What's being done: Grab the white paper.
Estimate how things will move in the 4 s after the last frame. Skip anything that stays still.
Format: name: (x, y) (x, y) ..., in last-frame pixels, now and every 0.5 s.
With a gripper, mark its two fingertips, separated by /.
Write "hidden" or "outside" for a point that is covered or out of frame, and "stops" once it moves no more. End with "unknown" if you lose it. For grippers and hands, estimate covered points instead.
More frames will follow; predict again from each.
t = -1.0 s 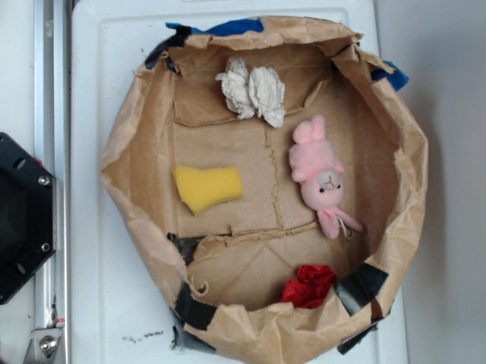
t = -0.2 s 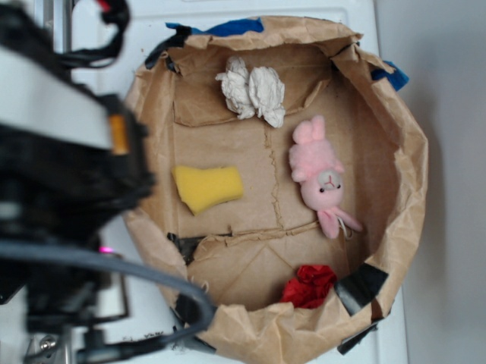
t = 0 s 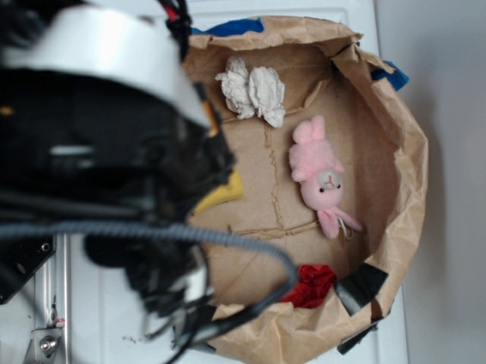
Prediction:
robot's right gripper: (134, 153)/(156, 266) (175, 152)/(242, 226) (190, 141)/(268, 188) (221, 134)/(297, 157) (225, 79)/(294, 97) (222, 72)/(291, 89) (223, 72)/(291, 90) (235, 83)/(288, 96) (241, 80)/(286, 97)

